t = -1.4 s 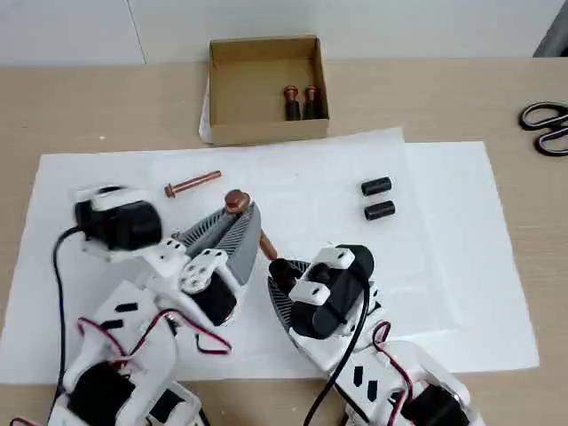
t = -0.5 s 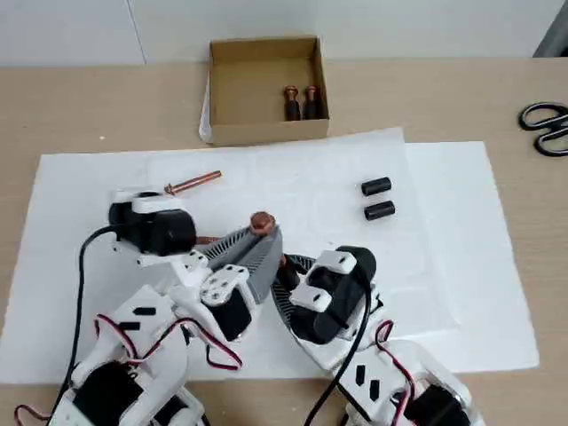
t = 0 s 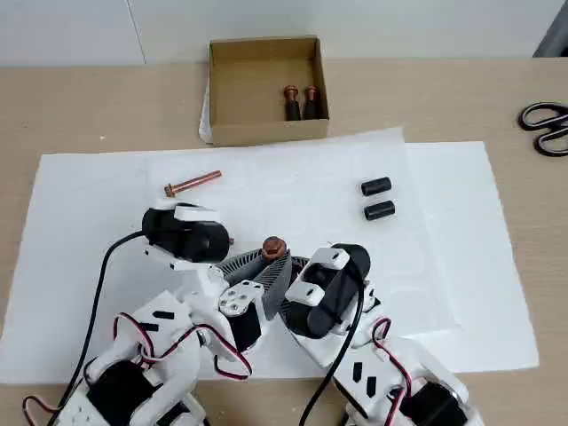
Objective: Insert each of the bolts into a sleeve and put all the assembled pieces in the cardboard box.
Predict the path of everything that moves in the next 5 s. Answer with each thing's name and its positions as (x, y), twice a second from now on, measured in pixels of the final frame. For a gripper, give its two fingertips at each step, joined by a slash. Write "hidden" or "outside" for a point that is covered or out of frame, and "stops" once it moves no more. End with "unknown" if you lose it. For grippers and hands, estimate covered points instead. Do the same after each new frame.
copper bolt: (281, 270) (283, 273) (284, 276) (283, 280) (298, 271) hidden (323, 201) hidden hidden hidden hidden
left gripper: (268, 249)/(289, 251) (271, 246)/(297, 252) (274, 243)/(305, 254) (275, 237)/(309, 251) (239, 181)/(276, 185) (210, 118)/(249, 116) (207, 105)/(247, 100) (200, 117)/(240, 111) (181, 123)/(220, 115) (162, 130)/(201, 120) (161, 128)/(199, 118)
right gripper: (279, 280)/(297, 258) (279, 280)/(298, 260) (279, 281)/(299, 261) (279, 285)/(300, 264) (284, 270)/(307, 254) (305, 250)/(328, 240) (312, 222)/(335, 216) (302, 184)/(325, 178) (293, 141)/(314, 137) (284, 99)/(304, 95) (278, 99)/(297, 95)

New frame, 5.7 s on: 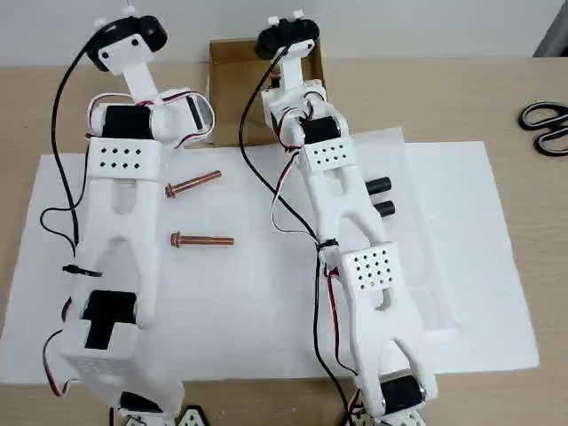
copper bolt: (277, 88) (248, 114) stops
black sleeve: (278, 91) (257, 121) stops
left gripper: (160, 126)/(198, 115) (164, 124)/(202, 113) (162, 111)/(201, 100) (159, 103)/(198, 91) (157, 99)/(196, 87) (158, 98)/(196, 86) (161, 101)/(199, 89) (162, 103)/(201, 91) (162, 103)/(201, 91) (163, 103)/(201, 91) (168, 106)/(204, 94)
right gripper: (269, 99)/(288, 94) (267, 101)/(298, 94) (282, 104)/(314, 98) (298, 113)/(329, 107) (310, 125)/(343, 119) (339, 149)/(372, 143) (372, 182)/(400, 168) (391, 208)/(407, 181) (401, 220)/(410, 189) (397, 218)/(400, 187) (384, 220)/(382, 190)

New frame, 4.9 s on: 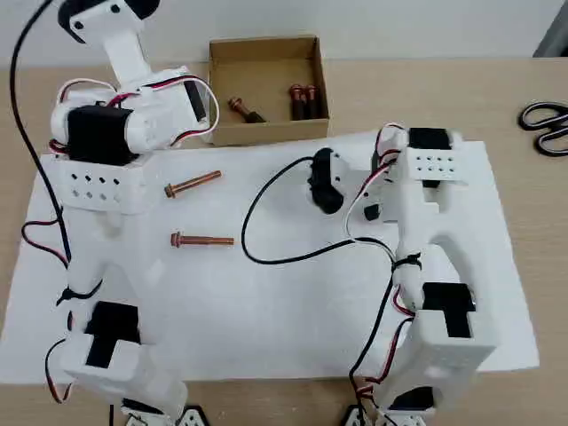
black sleeve: (380, 210) (380, 210) (380, 210) (380, 210) (380, 210) (380, 208) hidden hidden hidden (415, 241) (419, 267)
left gripper: (168, 106)/(204, 94) (168, 106)/(204, 94) (168, 106)/(204, 94) (168, 106)/(204, 94) (168, 106)/(204, 94) (168, 106)/(204, 94) (165, 106)/(200, 93) (161, 105)/(193, 93) (168, 100)/(192, 89) (167, 101)/(182, 97) (156, 157)/(173, 151)
right gripper: (384, 218)/(383, 188) (382, 224)/(379, 195) (382, 225)/(378, 198) (382, 222)/(378, 200) (382, 219)/(378, 201) (382, 217)/(377, 199) (382, 208)/(384, 191) (383, 194)/(395, 178) (390, 193)/(413, 186) (398, 239)/(426, 236) (400, 270)/(431, 267)

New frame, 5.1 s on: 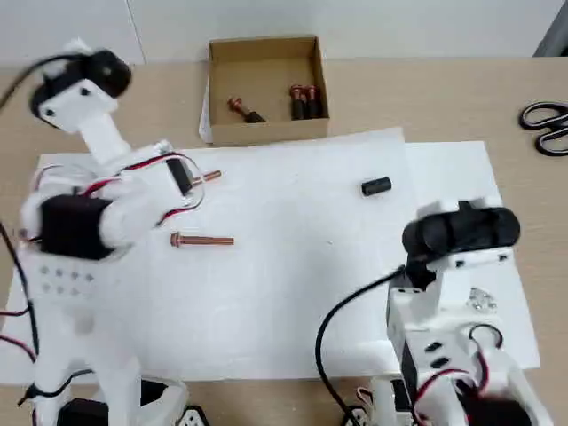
copper bolt: (202, 240) (202, 240) (202, 240) (202, 240) (202, 240) (202, 240) (202, 240) (202, 240) (200, 243) (200, 240) (208, 209)
black sleeve: (420, 273) (423, 271) (467, 276) (472, 271) (474, 267) stops
left gripper: (154, 171)/(171, 164) (165, 209)/(184, 208) (174, 225)/(191, 238) (199, 227)/(195, 256) (203, 225)/(195, 256) (209, 226)/(197, 256) (208, 230)/(196, 260) (197, 232)/(188, 257) (196, 235)/(189, 253) (197, 232)/(192, 244) (204, 201)/(197, 213)
right gripper: (400, 275)/(432, 272) (402, 268)/(435, 266) (448, 271)/(478, 278) (453, 264)/(484, 274) (454, 261)/(485, 271) (455, 256)/(486, 265) stops

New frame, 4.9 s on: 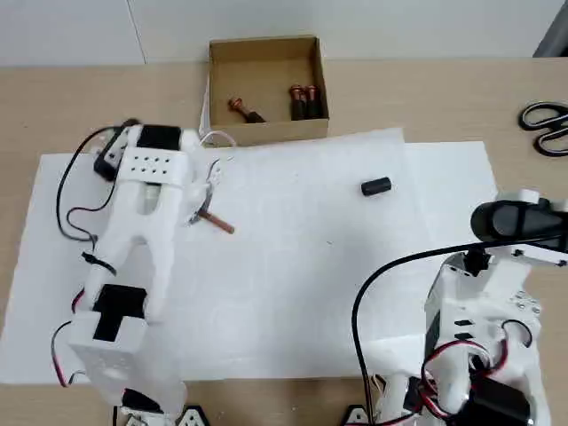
copper bolt: (206, 216) (217, 182) (215, 147) (211, 124) (205, 110) (200, 95) (182, 201) (200, 206) (233, 211) (247, 227) (261, 239)
black sleeve: (475, 264) (475, 264) (480, 257) (462, 250) (428, 245) (395, 239) (384, 246) (329, 251) (292, 267) (286, 272) (280, 284)
left gripper: (201, 209)/(194, 221) (215, 171)/(207, 180) (207, 136)/(213, 136) (200, 110)/(214, 106) (193, 92)/(211, 86) (186, 73)/(207, 66) (170, 181)/(190, 176) (184, 191)/(206, 186) (217, 196)/(240, 192) (233, 212)/(255, 209) (248, 223)/(269, 221)
right gripper: (455, 256)/(486, 265) (455, 256)/(486, 265) (462, 249)/(491, 259) (444, 244)/(474, 251) (410, 240)/(440, 242) (376, 236)/(407, 233) (366, 244)/(397, 239) (312, 250)/(339, 240) (276, 268)/(301, 256) (270, 273)/(295, 259) (263, 290)/(288, 268)

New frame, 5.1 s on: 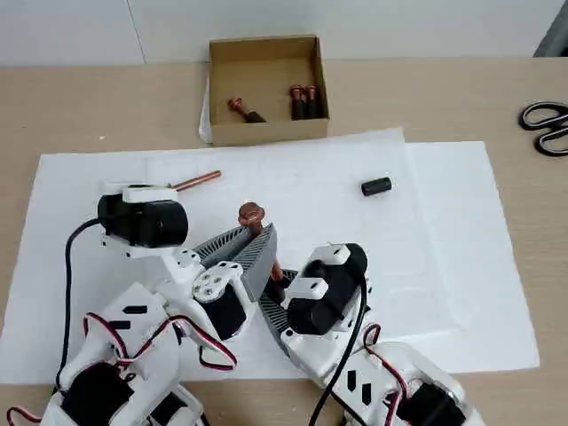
copper bolt: (264, 241) (263, 242) (264, 243) (268, 251) (276, 272) (275, 276) (279, 278) (283, 280) (306, 270) (328, 259) (342, 253)
left gripper: (251, 225)/(272, 224) (250, 225)/(272, 224) (251, 225)/(272, 225) (255, 234)/(276, 235) (262, 256)/(285, 258) (262, 258)/(286, 261) (266, 255)/(295, 264) (271, 251)/(304, 267) (224, 199)/(260, 203) (177, 146)/(216, 139) (149, 114)/(189, 100)
right gripper: (261, 294)/(286, 271) (261, 294)/(285, 271) (261, 295)/(285, 272) (263, 294)/(286, 271) (268, 292)/(291, 268) (266, 294)/(289, 270) (269, 293)/(292, 269) (272, 293)/(295, 268) (292, 278)/(315, 259) (311, 262)/(335, 250) (322, 253)/(347, 244)

